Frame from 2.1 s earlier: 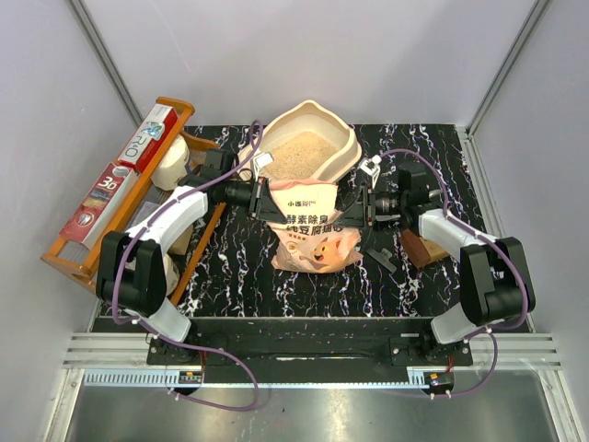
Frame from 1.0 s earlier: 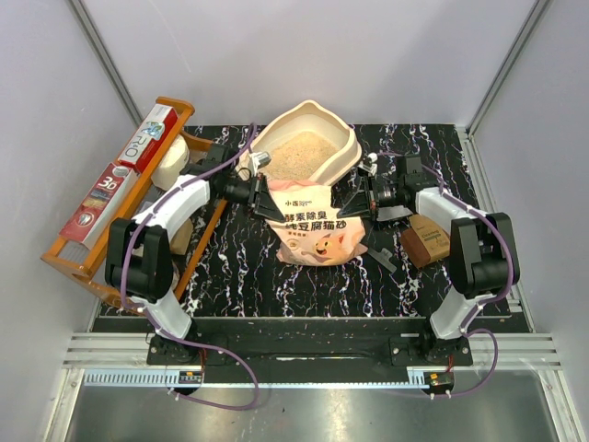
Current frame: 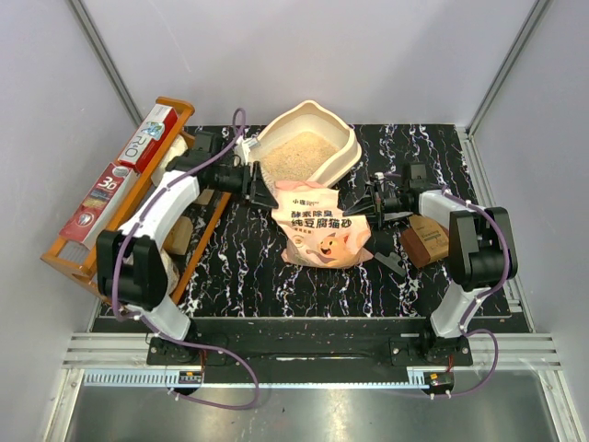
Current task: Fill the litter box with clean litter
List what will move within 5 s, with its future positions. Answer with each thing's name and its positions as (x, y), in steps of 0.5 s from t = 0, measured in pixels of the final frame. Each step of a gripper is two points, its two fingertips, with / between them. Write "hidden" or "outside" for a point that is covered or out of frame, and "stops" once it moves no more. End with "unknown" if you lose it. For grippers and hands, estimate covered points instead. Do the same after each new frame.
pink cat litter bag: (319, 227) (320, 228) (321, 230) (322, 233) (324, 237) (326, 242) (326, 242) (326, 242) (326, 242) (318, 245) (311, 247)
robot's left gripper: (271, 207)/(278, 205) (292, 191)/(296, 210) (320, 219)/(317, 235) (318, 222)/(316, 232) (316, 229)/(316, 229) (318, 229)/(318, 229) (319, 230)/(319, 230) (317, 228)/(317, 228) (307, 224)/(308, 226) (285, 228)/(285, 228) (273, 229)/(273, 229)
robot's right gripper: (344, 215)/(344, 215) (344, 216)/(344, 216) (344, 219)/(344, 219) (344, 219)/(344, 219) (353, 202)/(354, 211) (362, 215)/(368, 199) (343, 228)/(346, 211) (342, 234)/(344, 220) (344, 231)/(344, 229) (340, 231)/(340, 231) (331, 228)/(331, 228)

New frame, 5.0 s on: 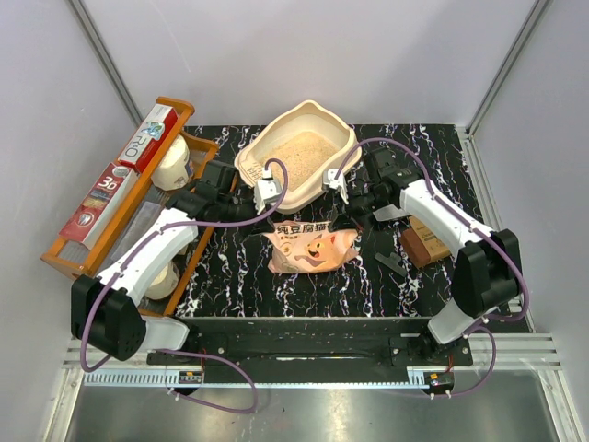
robot's left gripper: (273, 229)/(273, 229) (280, 218)/(282, 225) (309, 222)/(310, 225) (308, 225)/(308, 225) (300, 228)/(300, 228) (317, 220)/(318, 227) (327, 226)/(327, 226) stops
robot's right gripper: (331, 229)/(331, 229) (335, 227)/(335, 227) (335, 227)/(335, 227) (337, 228)/(338, 225) (338, 229)/(338, 229) (338, 229)/(338, 229) (339, 230)/(341, 226) (376, 238)/(382, 231) (394, 268)/(402, 262) (393, 266)/(402, 260) (394, 262)/(396, 260)

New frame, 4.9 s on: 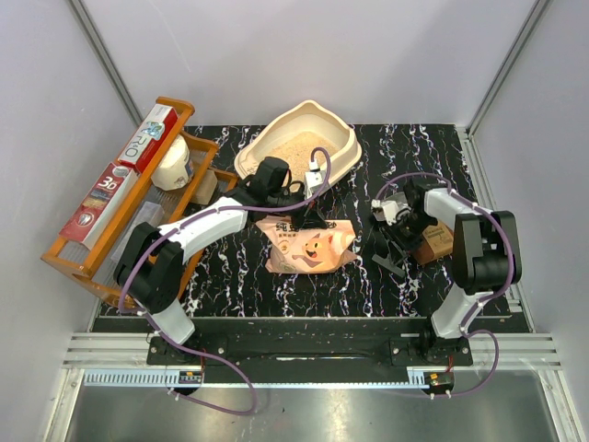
black bag clip: (388, 265) (391, 256) (378, 237) (358, 232) (354, 224) (352, 234) stops
robot's left gripper: (328, 226)/(328, 226) (328, 226)/(328, 226) (328, 226)/(328, 226) (329, 227)/(329, 227) (331, 227)/(331, 227) (331, 226)/(331, 226) (335, 217)/(337, 225) (340, 220)/(341, 225) (342, 225)/(342, 225) stops
robot's right gripper: (394, 264)/(398, 261) (393, 257)/(393, 257) (388, 244)/(388, 244) (370, 234)/(370, 234) (364, 226)/(364, 226) (365, 237)/(365, 237) (361, 235)/(361, 235) (361, 234)/(361, 234) (362, 236)/(365, 229) (362, 244)/(367, 232) (358, 236)/(360, 231)

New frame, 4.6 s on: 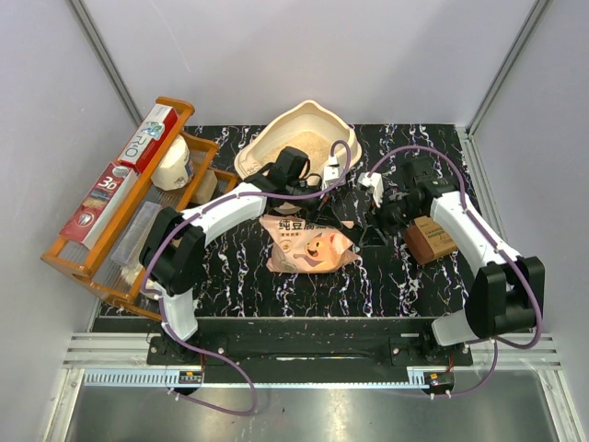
black bag clip: (349, 233) (349, 235) (350, 237) (354, 237) (364, 231) (369, 224) (370, 218) (367, 221) (363, 224) (355, 226) (344, 227)
robot's left gripper: (343, 226)/(343, 226) (343, 226)/(343, 226) (343, 223)/(343, 226) (343, 218)/(344, 225) (339, 219)/(339, 222) (339, 220)/(339, 220) (339, 221)/(339, 221) (339, 221)/(339, 221) (336, 218)/(337, 223) (300, 221)/(302, 228) (292, 219)/(293, 224)
robot's right gripper: (360, 243)/(365, 232) (357, 237)/(360, 231) (358, 235)/(358, 235) (359, 235)/(359, 235) (374, 229)/(374, 229) (381, 223)/(381, 223) (379, 214)/(379, 214) (376, 219)/(376, 219) (370, 221)/(370, 221) (363, 220)/(363, 220) (356, 221)/(356, 221)

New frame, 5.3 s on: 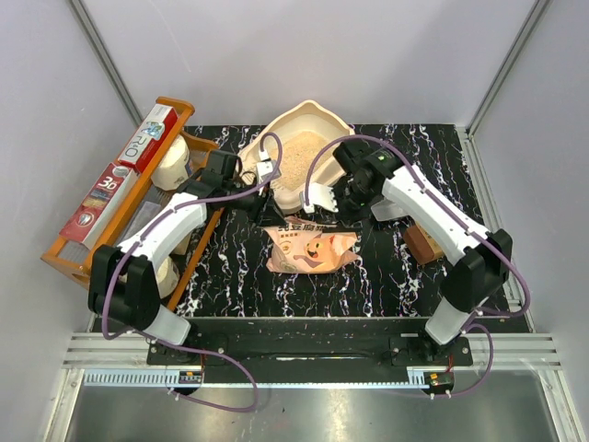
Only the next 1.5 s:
robot's left gripper: (285, 217)/(286, 223) (282, 218)/(284, 224) (282, 216)/(284, 222) (273, 198)/(283, 214)
robot's right gripper: (346, 222)/(346, 222) (337, 225)/(337, 225) (337, 226)/(337, 218) (342, 217)/(347, 188)

